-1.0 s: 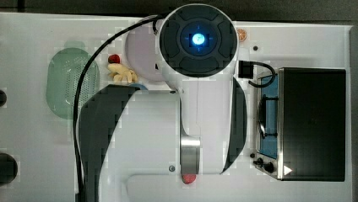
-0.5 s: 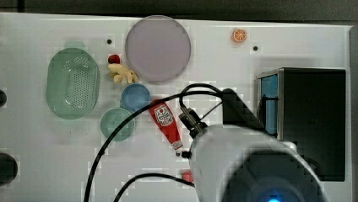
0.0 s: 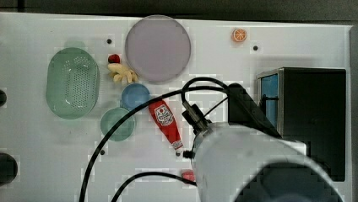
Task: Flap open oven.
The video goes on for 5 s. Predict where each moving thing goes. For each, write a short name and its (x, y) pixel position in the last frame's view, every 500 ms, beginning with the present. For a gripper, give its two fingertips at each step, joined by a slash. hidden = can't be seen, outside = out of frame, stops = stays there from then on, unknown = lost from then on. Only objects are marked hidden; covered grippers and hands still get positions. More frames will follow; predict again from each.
blue oven door with black handle: (268, 116) (268, 116) (268, 116) (268, 116) (268, 116) (268, 116) (268, 116) (263, 116) (256, 116) (244, 115) (239, 115)
gripper: (219, 149)/(198, 122) (209, 143)/(201, 133) (249, 147)/(238, 141) (276, 134)/(264, 131) (288, 127)/(278, 126) (277, 126)/(268, 125) (278, 123)/(269, 122) (273, 122)/(264, 121) (254, 118)/(245, 118) (229, 116)/(221, 117) (219, 120)/(212, 121)

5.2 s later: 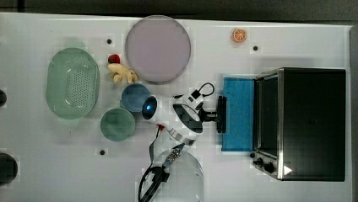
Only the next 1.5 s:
gripper: (219, 119)/(212, 119) (209, 106)/(202, 103) (196, 82)/(188, 75) (215, 108)/(207, 97)

